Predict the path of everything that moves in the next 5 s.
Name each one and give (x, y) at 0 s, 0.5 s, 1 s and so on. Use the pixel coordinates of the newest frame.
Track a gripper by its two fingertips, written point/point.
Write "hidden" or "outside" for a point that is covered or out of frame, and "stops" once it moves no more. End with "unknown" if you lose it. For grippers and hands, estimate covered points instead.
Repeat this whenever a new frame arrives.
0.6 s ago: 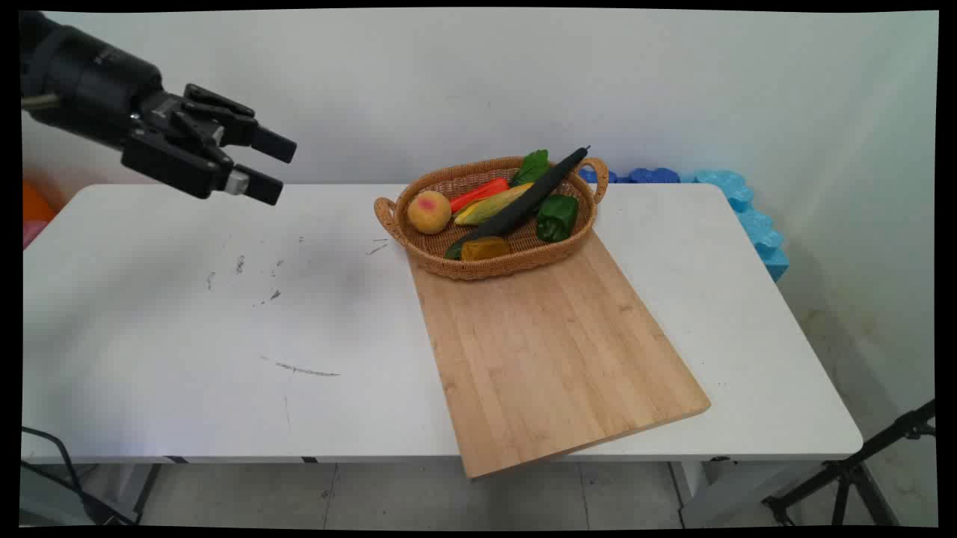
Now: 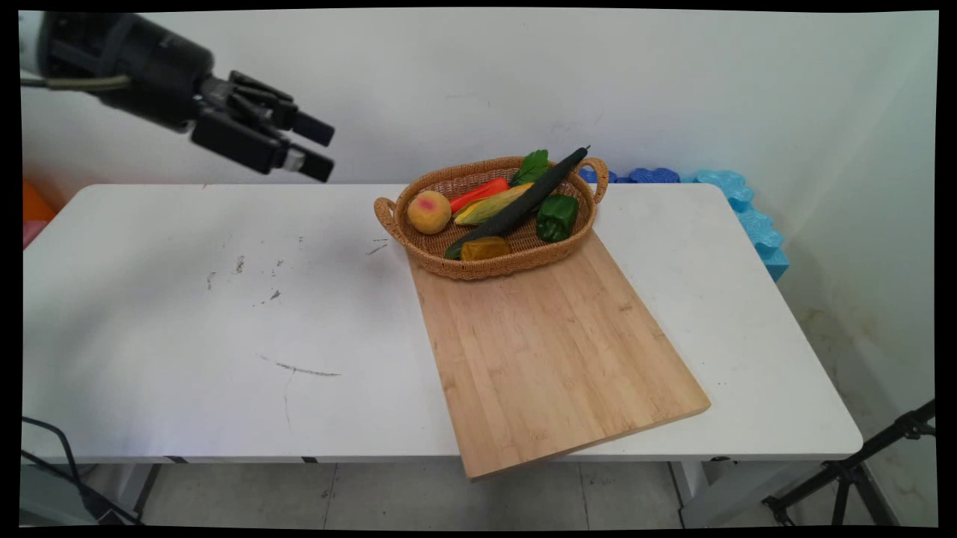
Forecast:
long dark green cucumber: (522, 206) (522, 206) (522, 206) (522, 206) (522, 206) (522, 206) (523, 207) (524, 208) (525, 206) (524, 183) (531, 155)
black two-finger gripper: (329, 170)/(332, 136) (394, 160)/(398, 141) (455, 154)/(459, 148) (489, 173)/(492, 168) (510, 192)/(511, 184) (522, 212)/(517, 198) (528, 222)/(520, 206) (527, 223)/(518, 209) (526, 221)/(517, 208) (521, 193)/(514, 182) (524, 166)/(517, 156)

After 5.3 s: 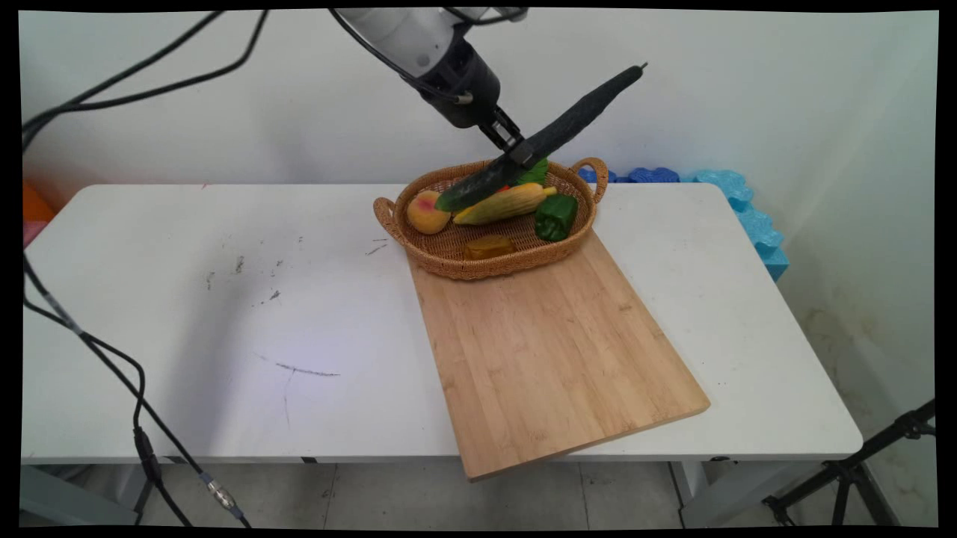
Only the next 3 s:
long dark green cucumber: (540, 143) (547, 191) (549, 243) (549, 273) (547, 284) (543, 292) (540, 296)
black two-finger gripper: (531, 157)/(523, 146) (535, 208)/(527, 195) (537, 263)/(529, 249) (539, 294)/(530, 279) (538, 305)/(529, 290) (532, 311)/(523, 296) (529, 315)/(520, 300)

